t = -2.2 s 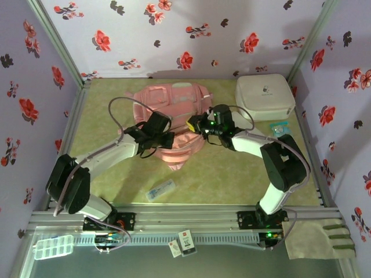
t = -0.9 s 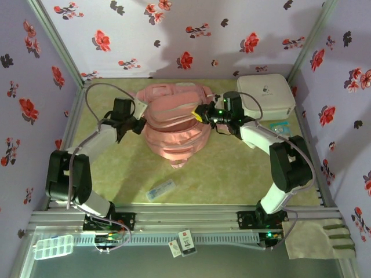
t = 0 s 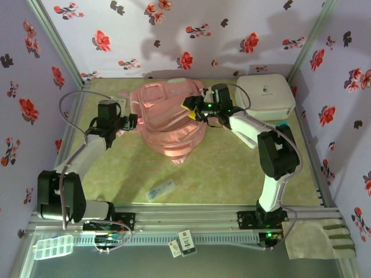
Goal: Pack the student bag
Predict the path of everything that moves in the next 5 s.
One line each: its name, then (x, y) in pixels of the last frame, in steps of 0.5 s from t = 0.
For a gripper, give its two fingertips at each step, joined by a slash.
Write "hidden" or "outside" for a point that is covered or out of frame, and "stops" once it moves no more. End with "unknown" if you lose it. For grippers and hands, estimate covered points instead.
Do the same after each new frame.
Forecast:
white pencil case: (244, 130) (244, 130) (244, 130) (239, 132) (235, 134) (234, 135) (234, 135) (234, 133) (235, 129) (234, 128) (230, 127)
robot's left gripper: (116, 114)/(133, 116) (117, 114)/(138, 113) (113, 117)/(135, 115) (113, 117)/(135, 115) (113, 116)/(135, 115) (114, 117)/(136, 116) (116, 118)/(137, 117) (144, 120)/(162, 128) (168, 121)/(174, 129) (171, 124)/(174, 129) (175, 118)/(175, 118)
robot's right gripper: (182, 105)/(187, 112) (225, 107)/(239, 116) (247, 120)/(263, 129) (240, 126)/(255, 135) (232, 131)/(250, 138) (226, 138)/(245, 141) (226, 141)/(245, 143) (227, 141)/(244, 142) (227, 136)/(244, 138) (226, 135)/(243, 137) (224, 134)/(240, 136)

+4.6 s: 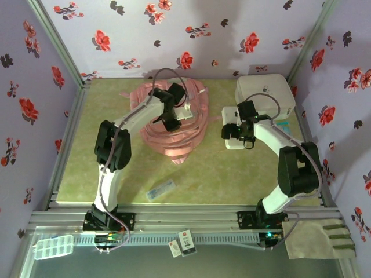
pink backpack: (170, 117) (176, 118) (179, 121) stops
white pencil case: (234, 128) (230, 126) (207, 123) (198, 119) (187, 113) (178, 110) (176, 110) hidden hidden hidden hidden
robot's left gripper: (172, 126)/(174, 128) (176, 111)/(176, 111) (183, 97)/(183, 97) (183, 98)/(183, 98) (180, 93)/(180, 93) (180, 93)/(180, 94) (180, 94)/(180, 94) (183, 93)/(183, 93) (179, 95)/(193, 99) (143, 120)/(155, 113) (150, 123)/(154, 118)
robot's right gripper: (226, 135)/(243, 137) (222, 134)/(238, 136) (202, 131)/(216, 134) (191, 129)/(205, 134) (180, 106)/(191, 117) (183, 109)/(190, 116) (176, 113)/(179, 116) (187, 113)/(192, 118) (224, 117)/(232, 125) (211, 124)/(223, 130) (203, 129)/(214, 135)

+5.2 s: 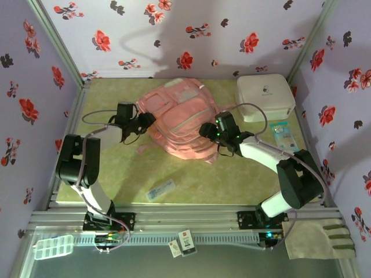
pink backpack: (181, 119) (178, 116) (170, 113) stops
robot's right gripper: (203, 130)/(213, 135) (199, 123)/(208, 127) (196, 109)/(206, 113) (183, 124)/(193, 126) (166, 143)/(173, 143) (162, 135)/(167, 135) (162, 135)/(166, 135) (165, 134)/(167, 134) (183, 139)/(184, 139) stops

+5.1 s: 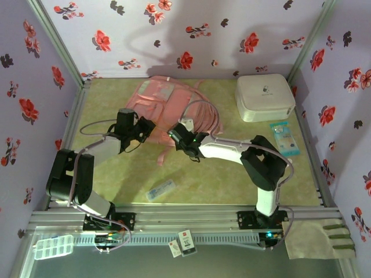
pink backpack: (172, 112) (172, 112) (161, 109) (154, 107) (154, 107) (157, 107) (174, 111) (189, 113) (195, 113) stops
robot's left gripper: (154, 126)/(155, 125) (154, 125)/(154, 124) (138, 126)/(145, 118) (148, 127)/(151, 121) (149, 130)/(151, 125) (150, 128)/(150, 128) (160, 130)/(160, 130) (164, 119)/(166, 118) (165, 128)/(170, 123) (173, 131)/(175, 126) (174, 134)/(177, 128)
robot's right gripper: (186, 138)/(187, 138) (199, 130)/(199, 130) (176, 132)/(176, 132) (163, 131)/(163, 130) (163, 131)/(163, 131) (175, 127)/(175, 127) (193, 127)/(193, 127) (196, 138)/(196, 138) (196, 140)/(196, 140) (196, 137)/(196, 137) (196, 137)/(196, 137)

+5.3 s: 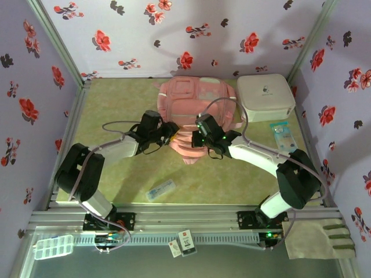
pink backpack: (195, 113) (195, 113) (194, 114) (186, 117) (180, 119) stops
robot's left gripper: (176, 135)/(179, 130) (179, 133)/(180, 131) (171, 127)/(171, 127) (160, 129)/(160, 129) (152, 131)/(152, 131) (153, 131)/(153, 131) (151, 132)/(153, 130) (138, 131)/(149, 123) (148, 141)/(162, 133) (155, 139)/(168, 131) (156, 133)/(170, 125)
robot's right gripper: (196, 137)/(196, 137) (196, 137)/(196, 137) (213, 135)/(213, 135) (206, 135)/(206, 135) (211, 118)/(211, 118) (211, 113)/(211, 113) (198, 116)/(210, 118) (187, 117)/(201, 119) (185, 113)/(198, 115) (185, 126)/(198, 126) (188, 131)/(201, 130)

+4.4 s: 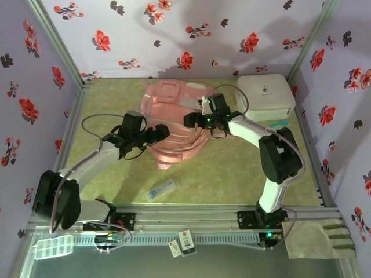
robot's left gripper: (154, 141)/(168, 133) (156, 132)/(170, 125) (158, 133)/(170, 124) (161, 133)/(171, 121) (162, 133)/(171, 121) (162, 133)/(171, 121) (162, 133)/(171, 121) (163, 130)/(171, 119) (160, 131)/(169, 121) (172, 138)/(183, 135) (178, 139)/(186, 139)
robot's right gripper: (184, 122)/(197, 123) (187, 133)/(200, 132) (185, 124)/(198, 122) (185, 130)/(198, 126) (189, 139)/(198, 135) (194, 138)/(198, 136) (194, 139)/(194, 139) (179, 140)/(181, 139) (196, 128)/(207, 128) (194, 124)/(203, 128) (196, 122)/(202, 127)

